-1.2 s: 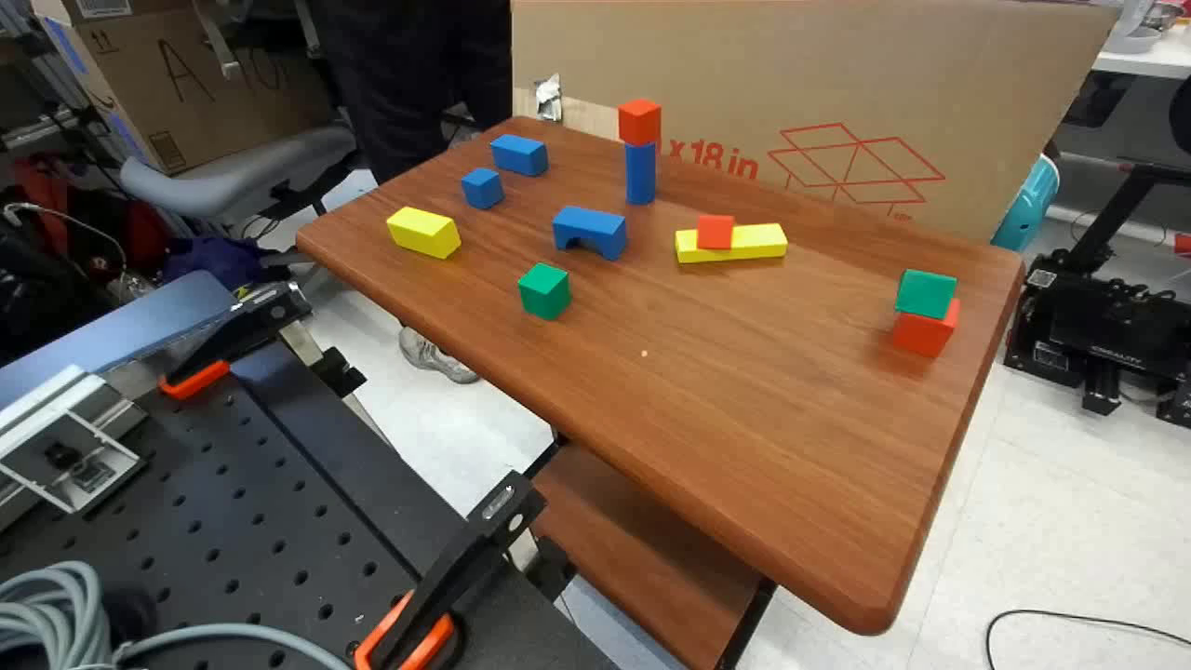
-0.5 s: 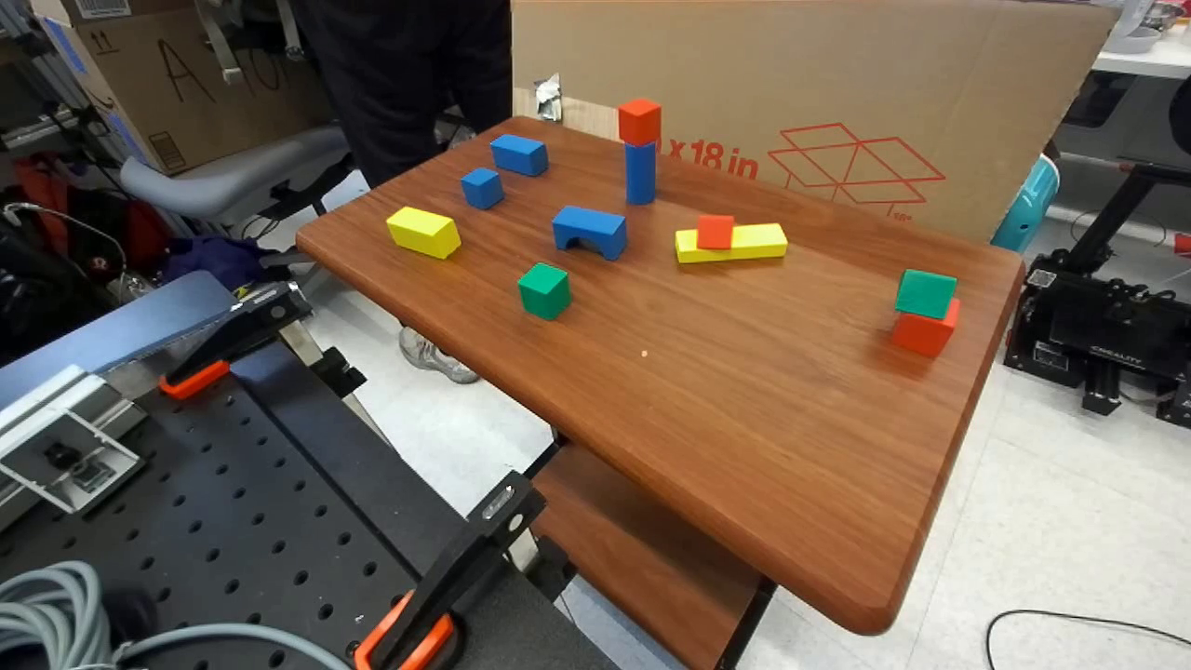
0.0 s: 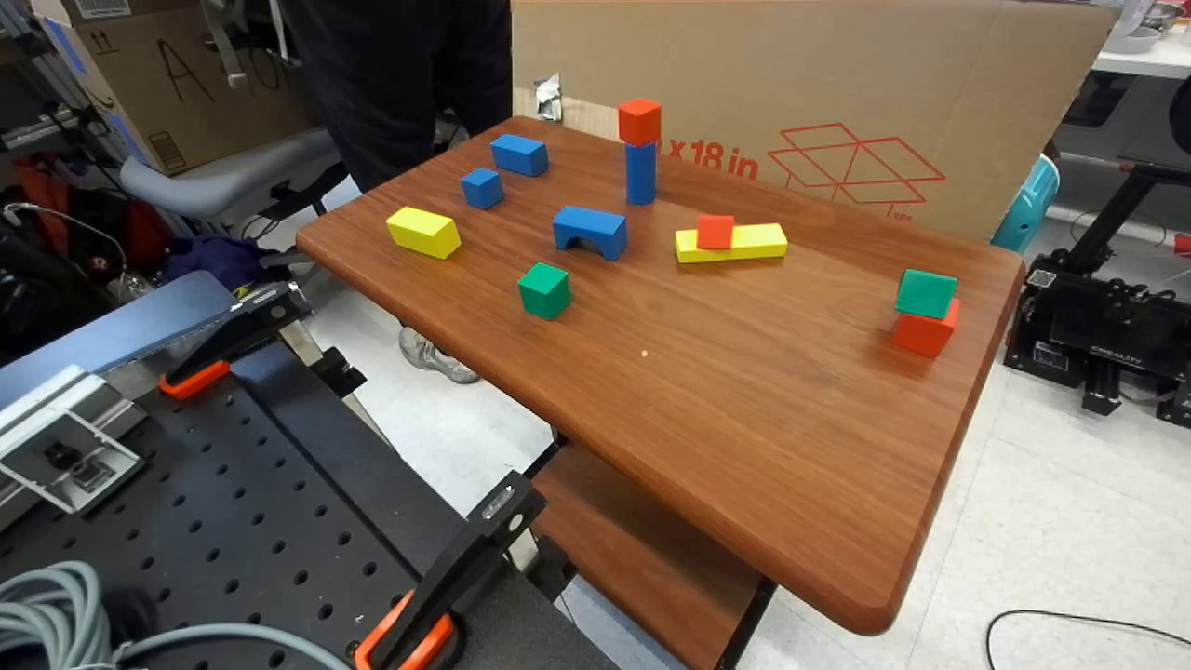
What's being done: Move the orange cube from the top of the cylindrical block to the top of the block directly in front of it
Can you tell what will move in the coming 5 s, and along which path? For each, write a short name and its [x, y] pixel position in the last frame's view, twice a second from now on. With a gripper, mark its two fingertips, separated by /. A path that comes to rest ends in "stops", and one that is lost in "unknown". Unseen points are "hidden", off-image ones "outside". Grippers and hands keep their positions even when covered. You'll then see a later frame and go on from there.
gripper: outside outside outside outside outside outside outside [656, 35]/[588, 24] [661, 77]/[597, 63] [670, 93]/[607, 77] [674, 110]/[612, 94]

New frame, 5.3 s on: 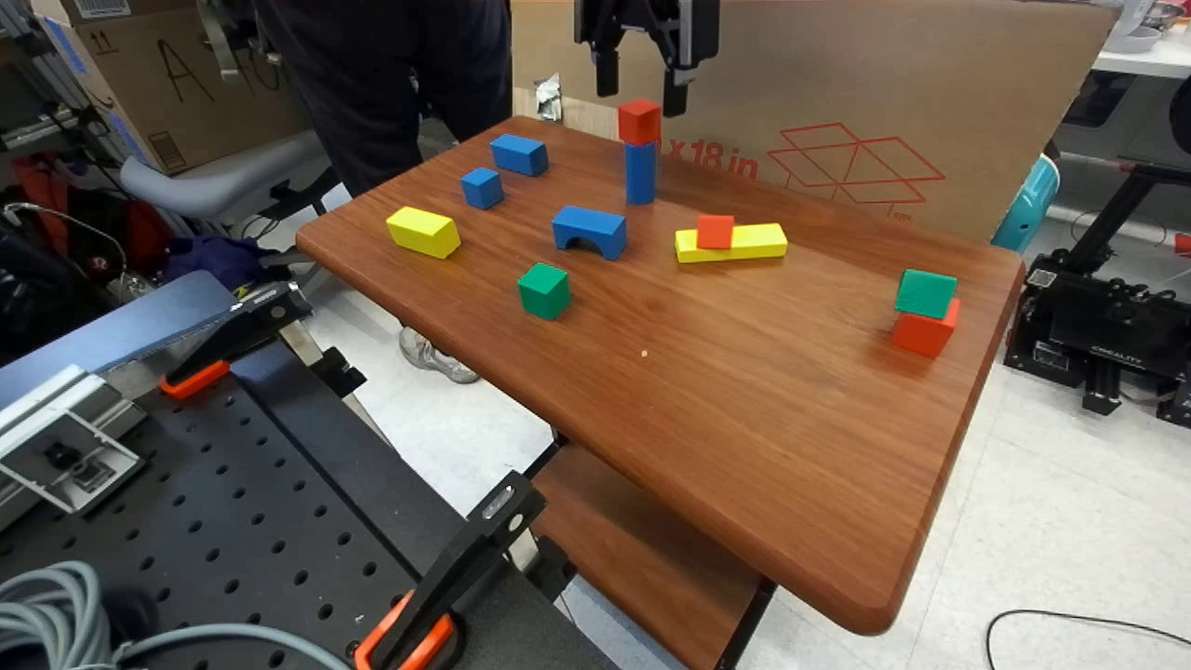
orange cube: [640, 123] [638, 123] [633, 103] [605, 97] [585, 129] [584, 169] [590, 192] [588, 189] [584, 199] stops
gripper: [673, 118]/[611, 102] [659, 133]/[627, 124] [653, 115]/[631, 109] [626, 102]/[603, 97] [605, 139]/[581, 132] [603, 182]/[576, 175] [613, 198]/[582, 195] [610, 196]/[580, 192] [606, 207]/[575, 203] [618, 208]/[579, 203] [642, 202]/[558, 193]

